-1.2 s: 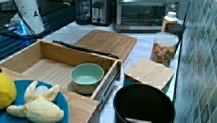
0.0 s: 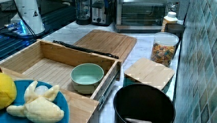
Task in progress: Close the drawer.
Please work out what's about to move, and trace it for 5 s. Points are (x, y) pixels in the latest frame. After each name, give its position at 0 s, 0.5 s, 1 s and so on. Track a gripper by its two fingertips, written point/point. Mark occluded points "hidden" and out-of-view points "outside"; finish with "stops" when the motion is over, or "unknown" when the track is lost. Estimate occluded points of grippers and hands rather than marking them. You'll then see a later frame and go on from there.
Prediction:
wooden drawer with black handle: (64, 72) (64, 72) (64, 72) (64, 72) (63, 73) (63, 74) (54, 81) (43, 92) (24, 109) stops
light green bowl: (87, 78) (87, 78) (87, 78) (87, 78) (87, 78) (87, 78) (79, 87) (72, 96) hidden hidden hidden
black robot gripper: outside outside outside (102, 47)/(104, 47) (95, 50)/(97, 49) (89, 52)/(91, 52) (80, 60)/(82, 59) (70, 70)/(73, 69) (58, 86)/(61, 85) stops

